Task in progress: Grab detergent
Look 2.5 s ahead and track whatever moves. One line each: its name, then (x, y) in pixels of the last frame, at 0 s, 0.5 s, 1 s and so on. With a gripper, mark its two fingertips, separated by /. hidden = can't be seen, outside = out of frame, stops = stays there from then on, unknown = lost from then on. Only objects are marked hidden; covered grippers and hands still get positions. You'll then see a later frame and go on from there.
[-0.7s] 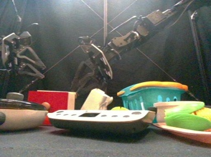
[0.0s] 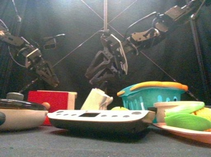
left gripper: (59, 83)/(56, 87) (52, 95)/(26, 93) (53, 104)/(31, 101) (51, 109)/(33, 106) (51, 107)/(33, 105) (54, 103)/(32, 100)

